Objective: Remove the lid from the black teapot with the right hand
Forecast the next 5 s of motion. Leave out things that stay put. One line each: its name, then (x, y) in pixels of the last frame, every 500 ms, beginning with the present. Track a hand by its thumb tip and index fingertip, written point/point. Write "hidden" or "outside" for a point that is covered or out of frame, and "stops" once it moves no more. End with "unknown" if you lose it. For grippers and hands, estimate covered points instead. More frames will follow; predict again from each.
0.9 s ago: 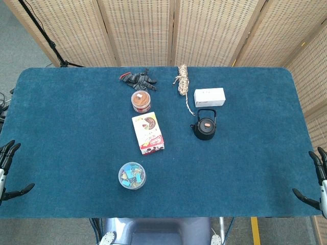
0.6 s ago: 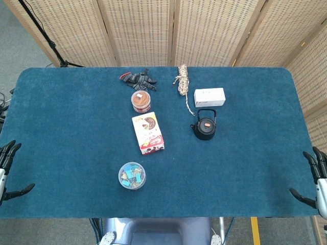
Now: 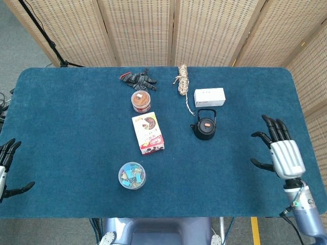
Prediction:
black teapot lid with brown knob: (207, 126) (207, 126) (207, 126) (207, 126) (207, 126) (207, 126) (207, 126) (207, 125) (206, 125) (208, 126) (215, 140)
right robot hand: (251, 160)/(251, 135) (222, 145)/(222, 126) (209, 133)/(206, 117) (204, 128)/(201, 118) (203, 128)/(202, 121) (206, 128)/(207, 121) (208, 128)/(208, 121) (206, 128)/(207, 122) (205, 127)/(205, 122) (207, 129)/(207, 123) (215, 142)/(214, 136)

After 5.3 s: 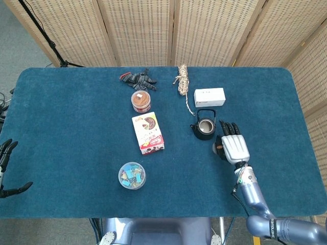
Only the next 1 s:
right robot hand: (220, 151)/(218, 144) (219, 154)/(216, 144) (235, 157)/(233, 135)

